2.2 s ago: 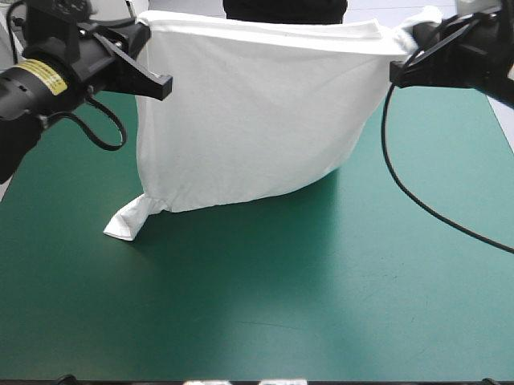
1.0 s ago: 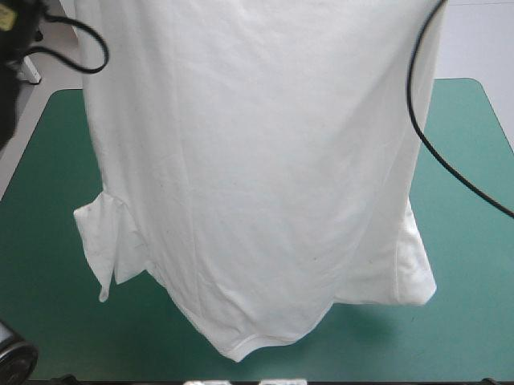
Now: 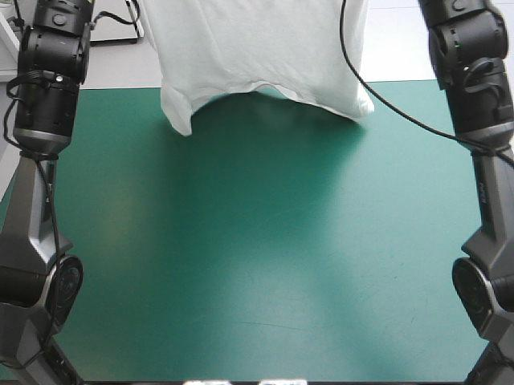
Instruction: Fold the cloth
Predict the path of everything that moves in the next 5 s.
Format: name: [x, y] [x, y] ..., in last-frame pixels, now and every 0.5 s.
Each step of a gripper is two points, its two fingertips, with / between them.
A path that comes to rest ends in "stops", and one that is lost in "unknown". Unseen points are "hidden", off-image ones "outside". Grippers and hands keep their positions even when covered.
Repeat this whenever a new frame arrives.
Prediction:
white T-shirt: [261, 45] [263, 89] [265, 133] [262, 187] [257, 224] [258, 233] stops
left gripper: outside outside [175, 180]/[178, 180] [161, 262]/[164, 264] [150, 324]/[153, 327] [140, 350]/[156, 326] [129, 280]/[143, 257] [146, 210]/[160, 197] [146, 191]/[172, 189] [147, 204]/[181, 205] [154, 209]/[185, 211]
right gripper: outside outside [345, 175]/[347, 177] [359, 254]/[361, 257] [366, 319]/[369, 322] [384, 315]/[397, 341] [406, 242]/[413, 277] [411, 236]/[417, 272] [411, 229]/[417, 266] stops

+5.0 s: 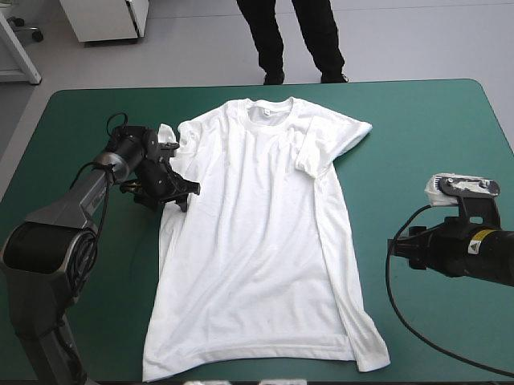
white T-shirt: [258, 233] [258, 233] [258, 233] [258, 233] [258, 233] [258, 233] [264, 230] [270, 212] [265, 151] [262, 106] [267, 91]
left gripper: [153, 209]/[185, 211] [169, 208]/[173, 209] [169, 208]/[173, 209] [169, 208]/[173, 209] [169, 208]/[173, 209] [169, 207]/[173, 208] [170, 190]/[174, 191] [162, 128]/[166, 128] [136, 76]/[140, 76] [122, 33]/[126, 33] [148, 13]/[152, 13]
right gripper: [410, 230]/[415, 266] [406, 224]/[411, 259] [355, 149]/[365, 171] [334, 176]/[361, 172] [328, 185]/[353, 183] [325, 196]/[342, 193] [348, 182]/[352, 182] [368, 143]/[372, 144] [376, 91]/[380, 92] [379, 47]/[383, 48] [371, 20]/[375, 20]

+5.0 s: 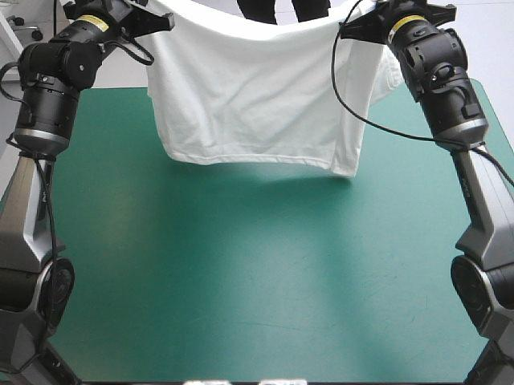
white T-shirt: [266, 91] [274, 88] [272, 125] [268, 169] [269, 182] [270, 196] [271, 209] stops
left gripper: [147, 10]/[151, 10] [155, 50]/[159, 50] [160, 126]/[164, 127] [165, 209]/[169, 210] [161, 221]/[167, 213] [156, 233]/[165, 216] [152, 244]/[164, 218] stops
right gripper: [372, 16]/[376, 16] [366, 59]/[370, 59] [366, 128]/[370, 129] [367, 201]/[371, 203] [375, 200]/[388, 203] [382, 199]/[405, 203] [390, 198]/[421, 204] [401, 197]/[426, 202] [394, 201]/[421, 205] [394, 201]/[414, 204] [400, 194]/[404, 196]

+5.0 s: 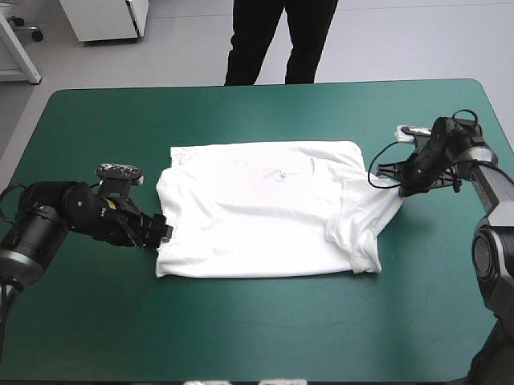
left gripper: [152, 246]/[164, 220] [150, 246]/[162, 220] [149, 246]/[162, 221] [149, 250]/[164, 226] [121, 242]/[153, 238] [125, 246]/[160, 243] [145, 245]/[153, 244] [161, 238]/[165, 237] [191, 222]/[195, 221] [211, 227]/[220, 228] [204, 227]/[218, 226]
right gripper: [400, 194]/[404, 196] [345, 173]/[349, 175] [306, 198]/[312, 199] [296, 192]/[322, 190] [321, 172]/[349, 167] stops

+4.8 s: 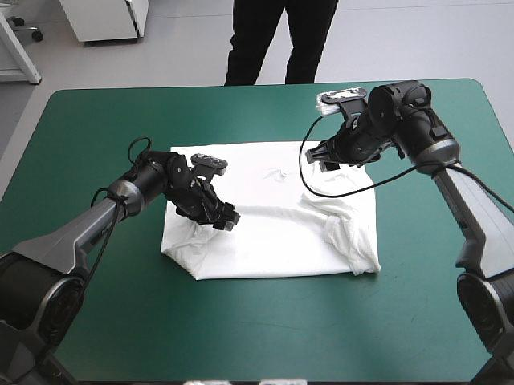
white T-shirt: [271, 209] [271, 209] [271, 209] [271, 209] [271, 209] [271, 209] [271, 209] [271, 209] [271, 209] [269, 185] [270, 169]
left gripper: [217, 229]/[230, 230] [190, 227]/[204, 223] [173, 246]/[192, 245] [161, 262]/[185, 262] [168, 266]/[193, 264] [178, 264]/[191, 263] [184, 262]/[189, 262] [183, 261]/[188, 261] [182, 261]/[187, 261] [170, 216]/[175, 216] [179, 169]/[184, 169]
right gripper: [323, 172]/[351, 166] [326, 168]/[354, 164] [327, 168]/[355, 163] [327, 167]/[355, 162] [329, 175]/[358, 170] [342, 212]/[373, 208] [352, 242]/[383, 240] [356, 252]/[374, 252] [359, 262]/[366, 263] [358, 209]/[362, 210] [354, 162]/[359, 163]

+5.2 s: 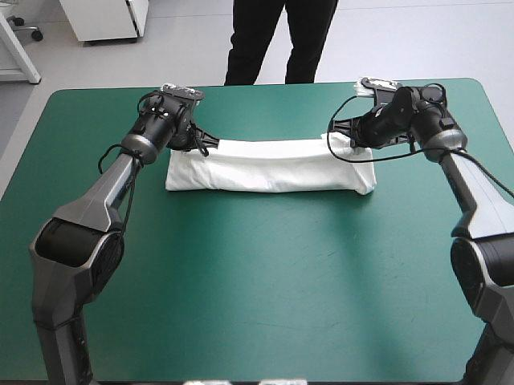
white T-shirt: [271, 165] [271, 165] [271, 164] [271, 164] [271, 164] [271, 164] [271, 164] [270, 164] [259, 155] [251, 150] [249, 149]
left gripper: [186, 149]/[190, 149] [185, 149]/[197, 150] [185, 149]/[205, 150] [218, 153]/[231, 153] [250, 157]/[257, 157] [264, 170]/[268, 170] [264, 172]/[268, 172] [264, 172]/[268, 172] [264, 173]/[268, 173] [264, 174]/[268, 174] [233, 155]/[237, 155]
right gripper: [352, 144]/[356, 146] [344, 148]/[359, 150] [337, 152]/[362, 153] [343, 149]/[366, 151] [348, 146]/[370, 149] [349, 148]/[372, 152] [346, 160]/[374, 167] [333, 165]/[367, 171] [319, 143]/[328, 145] [301, 130]/[306, 132] [299, 128]/[304, 130]

